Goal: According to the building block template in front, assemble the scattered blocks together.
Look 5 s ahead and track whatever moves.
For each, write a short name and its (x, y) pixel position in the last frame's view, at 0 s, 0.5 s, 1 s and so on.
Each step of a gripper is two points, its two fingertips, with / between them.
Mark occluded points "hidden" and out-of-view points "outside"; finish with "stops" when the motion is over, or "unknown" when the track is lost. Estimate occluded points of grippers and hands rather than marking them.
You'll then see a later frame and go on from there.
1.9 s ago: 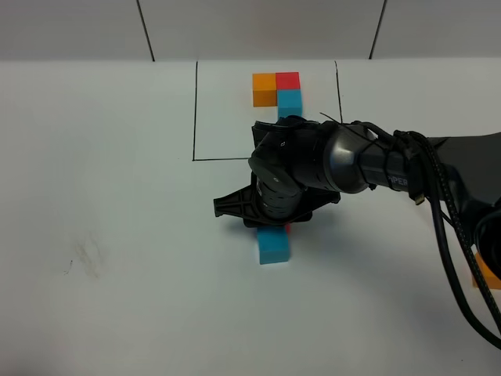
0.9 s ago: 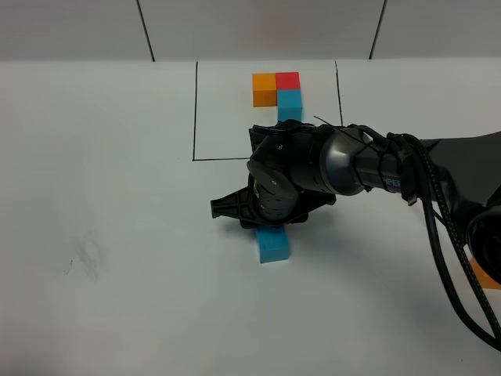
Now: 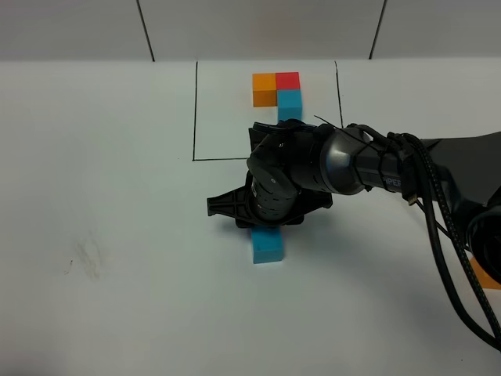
blue block: (268, 245) (268, 245) (265, 243) (264, 243) (264, 243) (257, 241) (256, 241) (257, 242) (260, 244) stops
red block: (268, 219) (268, 219) (265, 217) (264, 217) (264, 217) (258, 215) (258, 215) (259, 217) stops
black robot gripper: (251, 222)/(284, 219) (251, 222)/(284, 219) (248, 220)/(281, 218) (226, 221)/(304, 215) (226, 220)/(300, 217) (242, 219)/(275, 218) (241, 219)/(274, 218) (242, 220)/(275, 219) (241, 222)/(288, 217) (230, 225)/(306, 215) (230, 225)/(309, 215)

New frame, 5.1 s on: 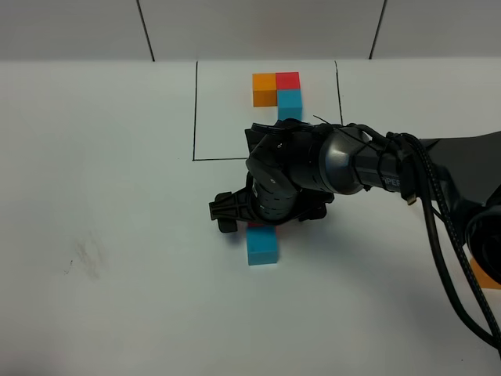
black robot gripper: (230, 226)/(309, 215) (235, 206)/(316, 194) (269, 181)/(355, 171) (304, 157)/(396, 149) (370, 187)/(455, 185) (423, 230)/(485, 235) (446, 254)/(499, 265) (446, 252)/(499, 262) (453, 252)/(499, 256) (455, 257)/(499, 258) (457, 262)/(499, 260)

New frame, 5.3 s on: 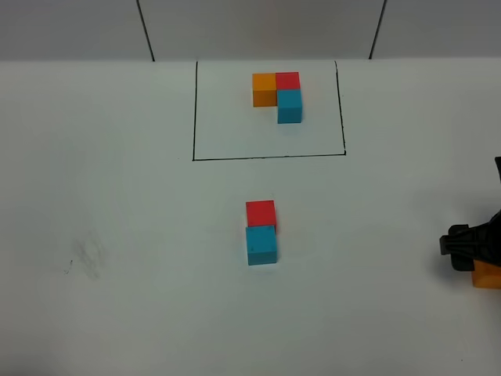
orange block: (489, 269) (489, 269) (491, 269) (487, 266) (492, 246) (464, 213) (427, 210) (343, 182) (249, 172) (191, 206) (179, 214)
black robot gripper: (458, 265)/(499, 262) (461, 269)/(499, 265) (474, 273)/(499, 268) (471, 271)/(499, 264) (476, 253)/(499, 245) (451, 226)/(475, 206) (421, 227)/(432, 198) (342, 201)/(343, 168) (252, 191)/(247, 158) (195, 225)/(187, 193) (183, 233)/(175, 201)

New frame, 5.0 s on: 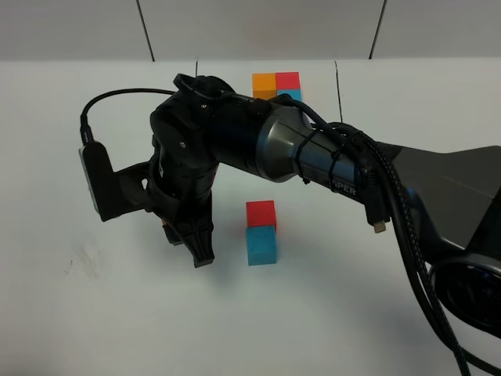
orange block: (179, 214) (184, 215) (190, 221) (199, 223) (206, 221) (213, 219) (219, 218) (223, 217) (226, 219) stops
black robot gripper: (183, 233)/(175, 201) (186, 232)/(181, 202) (190, 235)/(190, 207) (198, 237)/(199, 209) (205, 235)/(207, 207) (212, 234)/(213, 206) (219, 232)/(220, 204) (223, 232)/(224, 204) (226, 234)/(227, 206) stops

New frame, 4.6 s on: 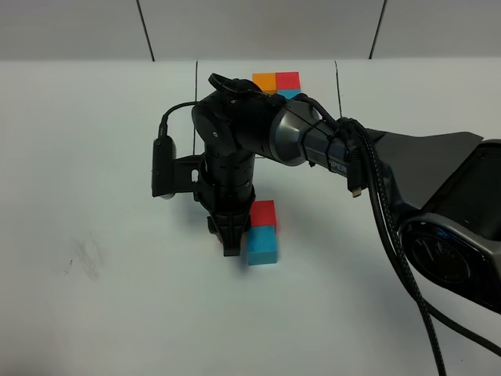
orange block: (229, 220) (227, 221) (225, 222) (225, 229) (229, 226) (234, 222) (238, 220) stops
black robot gripper: (229, 235)/(228, 207) (228, 236)/(227, 207) (225, 236)/(224, 208) (226, 242)/(224, 215) (230, 240)/(229, 212) (235, 236)/(233, 208) (238, 234)/(237, 206) (240, 233)/(239, 205) (240, 235)/(239, 204) (238, 247)/(238, 193) (238, 241)/(238, 174)

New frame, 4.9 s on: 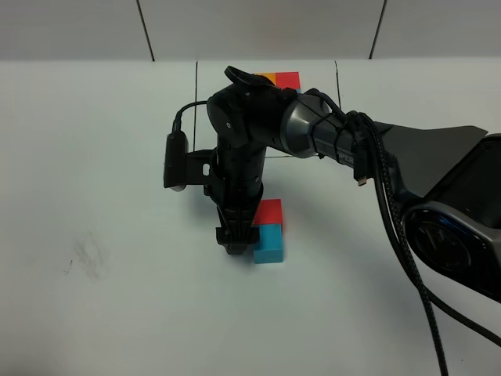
black robot gripper: (236, 249)/(236, 182) (247, 198)/(247, 132) (261, 161)/(279, 104) (339, 151)/(379, 108) outside outside outside outside outside outside outside

